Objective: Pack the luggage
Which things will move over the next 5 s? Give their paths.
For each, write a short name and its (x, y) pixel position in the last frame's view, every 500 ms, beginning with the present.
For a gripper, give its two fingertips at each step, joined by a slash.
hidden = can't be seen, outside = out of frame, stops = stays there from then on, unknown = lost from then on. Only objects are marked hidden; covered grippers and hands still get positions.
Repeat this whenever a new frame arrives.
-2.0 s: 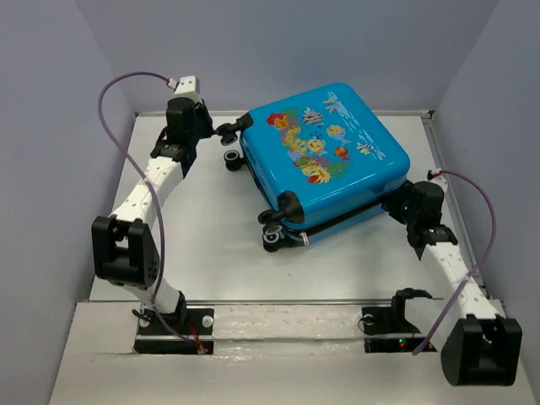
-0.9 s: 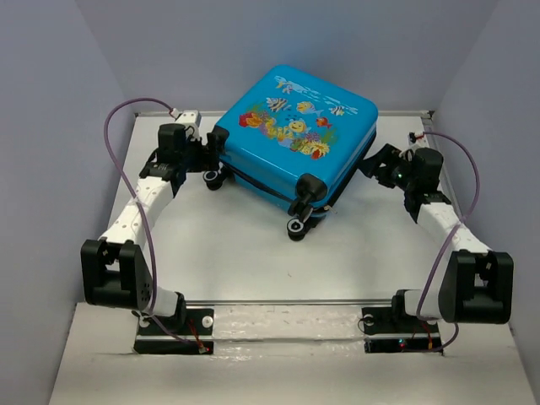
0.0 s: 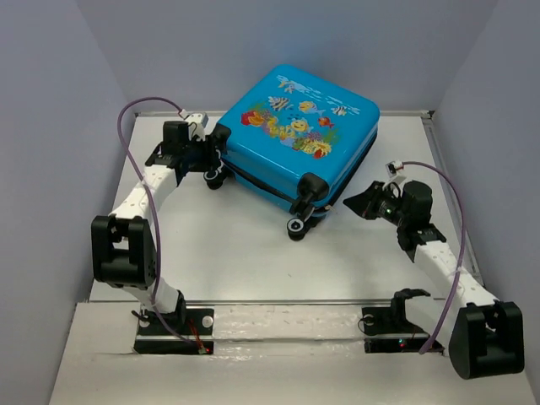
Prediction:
blue suitcase with fish print: (296, 143) (300, 145) (301, 145) (300, 145) (289, 145) (280, 144) (276, 139) (278, 140) (279, 142) (276, 142) (272, 143)
robot's left gripper: (207, 162)/(220, 162) (214, 165)/(228, 163) (217, 166)/(230, 162) (218, 167)/(230, 164) (214, 174)/(226, 170) (207, 180)/(220, 174) (258, 192)/(258, 192) (280, 214)/(296, 222) (313, 205)/(327, 210) (355, 175)/(367, 179) (286, 189)/(305, 196)
robot's right gripper: (343, 200)/(344, 200) (333, 210)/(341, 210) (330, 211)/(337, 211) (312, 223)/(312, 223) (296, 222)/(296, 222) (297, 208)/(297, 208) (310, 203)/(310, 203) (316, 213)/(316, 213) (321, 215)/(321, 215) (304, 220)/(304, 220) (315, 216)/(315, 216)

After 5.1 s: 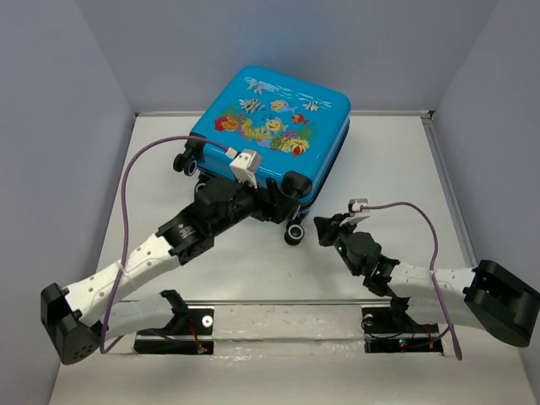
blue suitcase with fish print: (272, 143) (272, 143) (272, 143) (274, 143) (278, 142) (278, 140) (278, 138) (278, 137) (279, 134) (284, 133) (301, 141)
robot's left gripper: (275, 193)/(297, 200) (277, 211)/(300, 219) (293, 207)/(307, 211) (307, 203)/(320, 205) (320, 200)/(333, 199) (322, 193)/(335, 192) (325, 192)/(337, 189) (326, 191)/(339, 188) (336, 184)/(349, 180) (344, 182)/(359, 178) (256, 134)/(285, 137)
robot's right gripper: (315, 217)/(315, 217) (301, 226)/(306, 224) (302, 226)/(309, 224) (306, 214)/(321, 209) (312, 216)/(324, 213) (311, 205)/(320, 203) (317, 192)/(321, 192) (319, 191)/(319, 191) (303, 189)/(303, 189) (286, 193)/(286, 193) (313, 220)/(313, 220)

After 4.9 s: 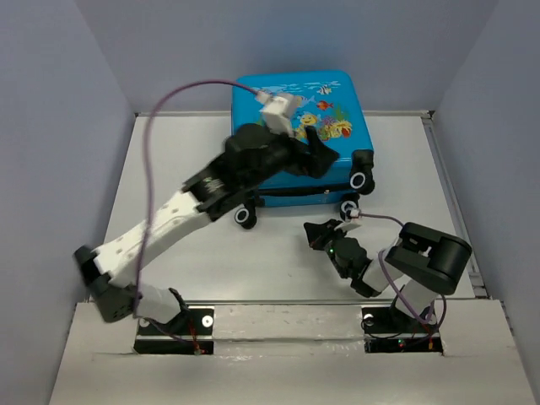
blue suitcase with fish print: (300, 141) (302, 141) (302, 141) (304, 140) (305, 140) (305, 140) (305, 139) (306, 139) (307, 148) stops
robot's left gripper: (309, 146)/(337, 153) (224, 206)/(251, 205) (250, 203)/(275, 203) (260, 197)/(272, 194) (259, 196)/(272, 194) (259, 196)/(272, 193) (275, 196)/(288, 192) (264, 186)/(276, 180) (270, 209)/(283, 203) (267, 207)/(283, 201) (261, 202)/(276, 195)
robot's right gripper: (305, 222)/(305, 222) (306, 210)/(310, 210) (304, 220)/(321, 218) (319, 200)/(336, 200) (327, 195)/(338, 195) (332, 191)/(332, 191) (274, 209)/(274, 209) (242, 197)/(242, 197) (259, 235)/(274, 228) (266, 213)/(289, 205) (259, 208)/(278, 201)

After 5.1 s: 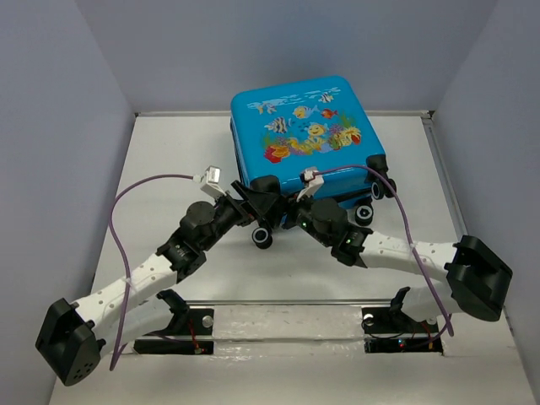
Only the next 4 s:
blue suitcase with fish print: (307, 151) (307, 151) (307, 150) (308, 148) (308, 147) (310, 154) (311, 158) (300, 166) (292, 172)
robot's left gripper: (262, 200)/(277, 194) (241, 217)/(250, 214) (258, 221)/(269, 220) (257, 210)/(266, 210) (263, 207)/(263, 207) (248, 208)/(248, 208) (245, 201)/(246, 201) (185, 168)/(207, 158) (178, 179)/(203, 175)
robot's right gripper: (261, 204)/(274, 200) (261, 204)/(276, 197) (260, 204)/(275, 196) (258, 203)/(272, 195) (257, 202)/(271, 194) (274, 212)/(288, 204) (279, 222)/(292, 213) (245, 229)/(258, 218) (236, 225)/(260, 202)

